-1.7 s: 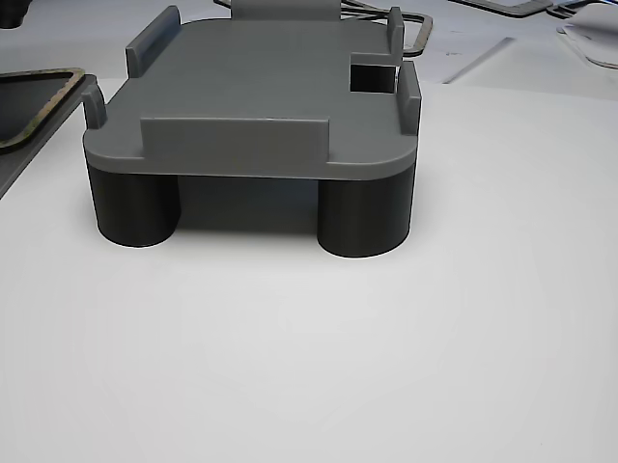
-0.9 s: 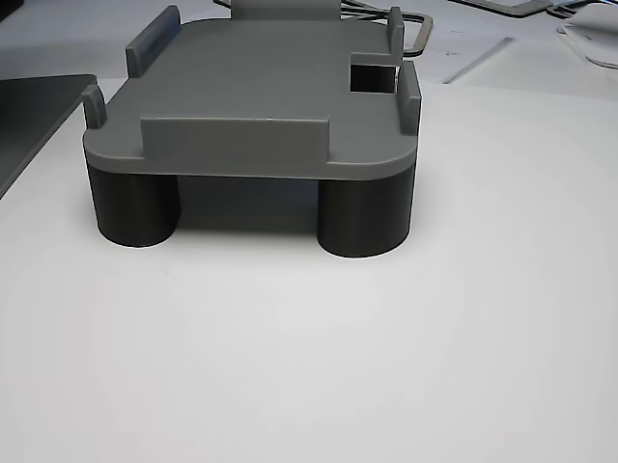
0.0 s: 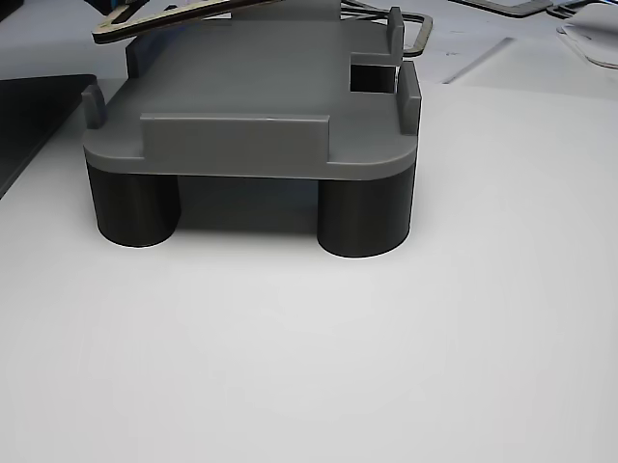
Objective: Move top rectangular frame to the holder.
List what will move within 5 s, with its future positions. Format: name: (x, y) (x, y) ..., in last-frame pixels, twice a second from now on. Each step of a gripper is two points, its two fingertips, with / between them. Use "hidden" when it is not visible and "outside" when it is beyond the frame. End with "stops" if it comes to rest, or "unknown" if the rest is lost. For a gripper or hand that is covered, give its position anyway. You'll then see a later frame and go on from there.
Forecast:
tan rectangular frame: (237, 2) (254, 14) (268, 26) (265, 35) (263, 43) (262, 51) (261, 58) (261, 67) (261, 74) stops
black robot gripper: (108, 16)/(131, 11) (112, 41)/(135, 35) (115, 61)/(138, 56) (113, 70)/(136, 64) (111, 78)/(134, 72) (102, 82)/(136, 75) (93, 85)/(138, 78) outside outside outside outside

